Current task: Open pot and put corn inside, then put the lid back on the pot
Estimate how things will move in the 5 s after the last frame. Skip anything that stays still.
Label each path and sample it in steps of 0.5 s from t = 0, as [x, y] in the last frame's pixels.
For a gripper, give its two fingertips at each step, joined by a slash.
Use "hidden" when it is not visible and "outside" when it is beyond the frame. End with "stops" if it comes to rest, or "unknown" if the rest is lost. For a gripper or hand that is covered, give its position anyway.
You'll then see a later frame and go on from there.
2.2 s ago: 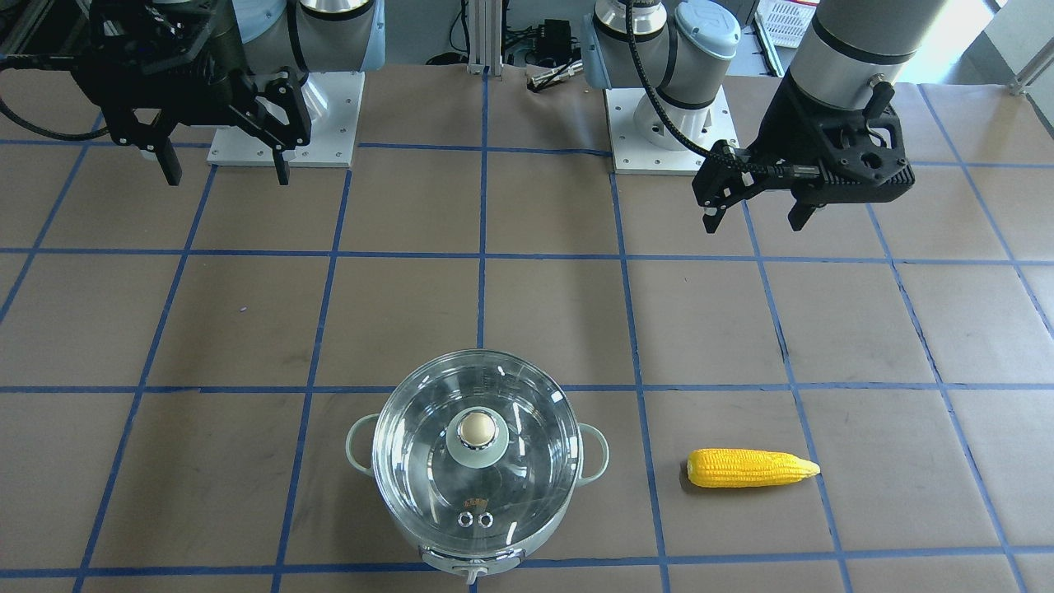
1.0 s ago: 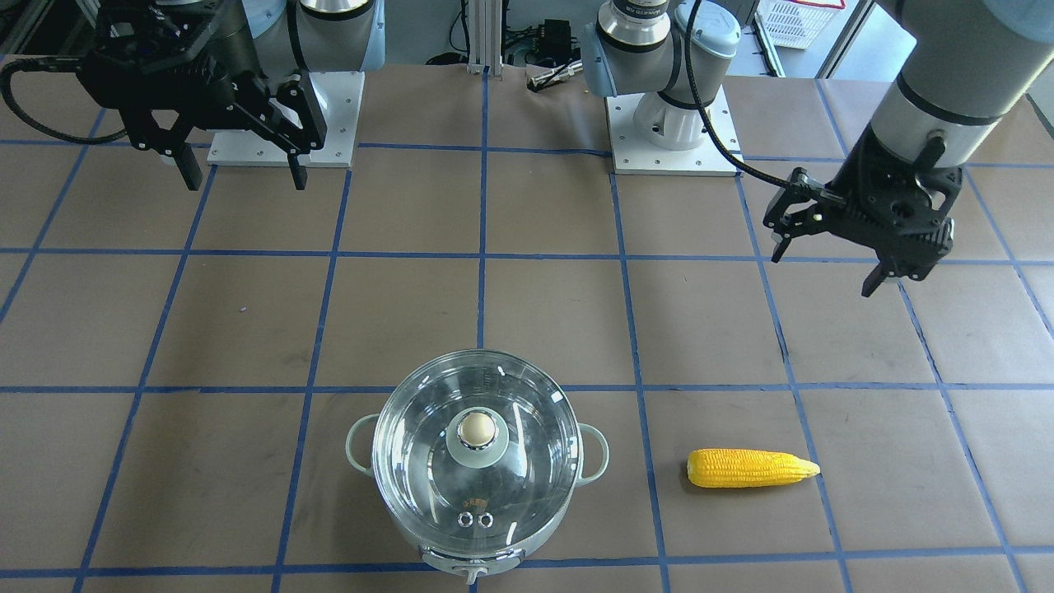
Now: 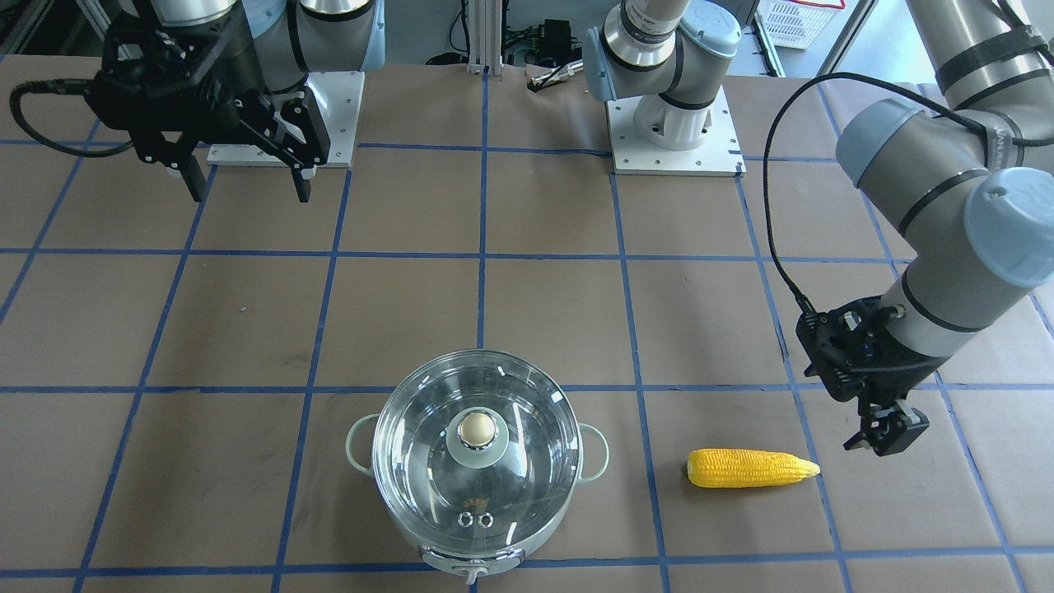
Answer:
glass pot lid: [478, 443] [478, 443] [478, 443] [478, 443] [478, 443] [478, 443] [478, 443] [473, 441] [428, 385] [346, 281] [291, 209]
yellow corn cob: [751, 468] [751, 468] [751, 468] [751, 468] [751, 468] [751, 468] [751, 468] [760, 468] [734, 453] [676, 426] [597, 415]
robot's left gripper: [851, 442]/[812, 376] [802, 464]/[783, 399] [776, 471]/[763, 408] [770, 478]/[757, 415] [773, 496]/[758, 433] [769, 502]/[753, 439] [763, 495]/[748, 444] [767, 485]/[758, 456] [795, 469]/[781, 438] [717, 436]/[706, 415] [575, 428]/[571, 408]
robot's right gripper: [303, 202]/[207, 199] [340, 279]/[248, 282] [456, 395]/[371, 388] [508, 432]/[429, 421] [518, 442]/[439, 437] [513, 443]/[445, 442] [500, 445]/[454, 445] [495, 441]/[452, 442] [438, 371]/[390, 373] [328, 234]/[277, 237] [306, 176]/[255, 181]

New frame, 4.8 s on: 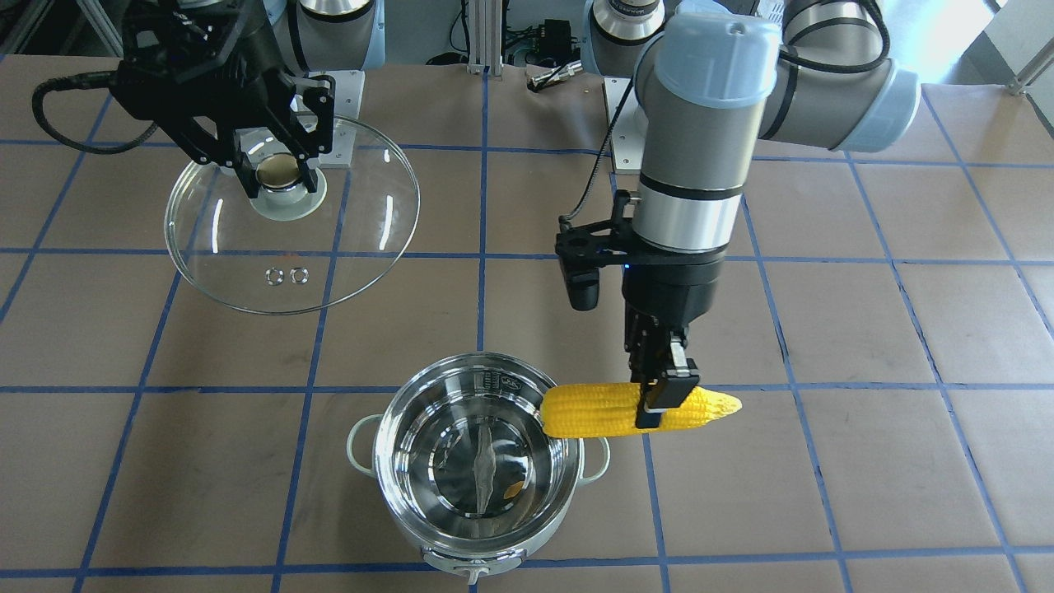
glass pot lid: [293, 214] [286, 201] [284, 200] [282, 199] [282, 199] [282, 201] [297, 223] [371, 321] [442, 415] [462, 422] [475, 430]
yellow corn cob: [639, 409] [525, 427] [507, 440] [490, 453] [480, 472] stops
robot's left gripper: [620, 424]/[613, 404] [519, 451]/[518, 431] [496, 468]/[496, 448] [499, 474]/[493, 438] [523, 457]/[508, 397] [651, 438]/[608, 374] [788, 413]/[711, 360] [831, 322]/[743, 304] [837, 267]/[754, 271] [809, 258]/[731, 262] [772, 257]/[696, 256]
robot's right gripper: [309, 184]/[257, 188] [306, 176]/[254, 181] [303, 176]/[251, 181] [303, 175]/[251, 181] [303, 176]/[251, 182] [303, 177]/[251, 183] [296, 215]/[243, 218] [362, 331]/[311, 331] [458, 401]/[413, 398] [492, 413]/[448, 410] [498, 427]/[455, 427]

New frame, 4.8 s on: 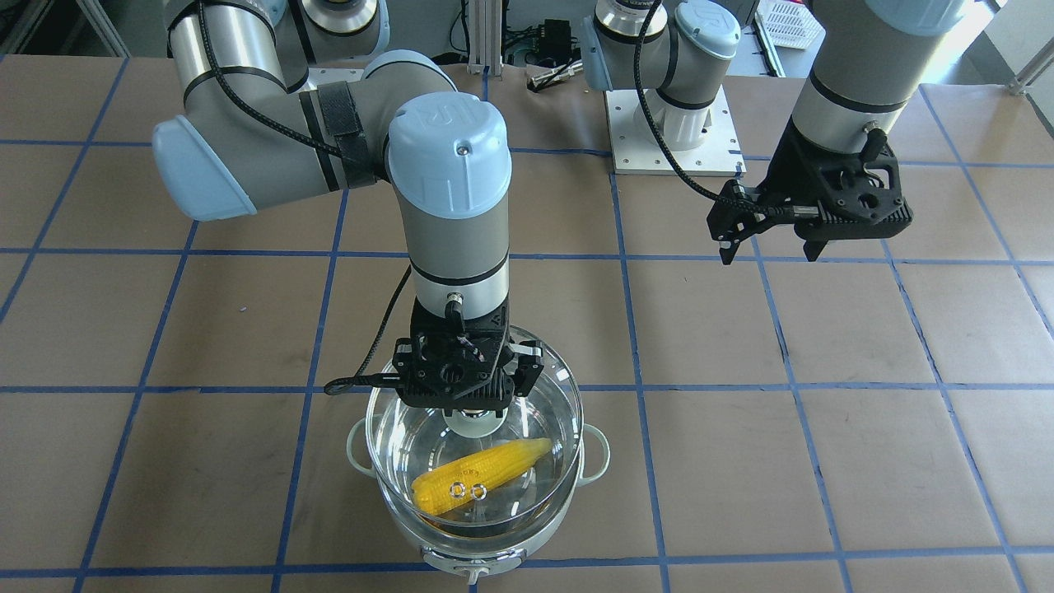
robot's left gripper: [786, 257]/[711, 259] [754, 255]/[679, 252] [749, 254]/[675, 250] [750, 237]/[675, 233] stops
robot's right gripper: [495, 419]/[452, 419] [500, 436]/[457, 437] [500, 442]/[457, 443] [497, 445]/[455, 446] [496, 445]/[453, 446] [495, 444]/[453, 446] [494, 444]/[452, 445] [496, 444]/[453, 445] [509, 420]/[426, 426] [376, 297]/[286, 302] [315, 180]/[223, 184]

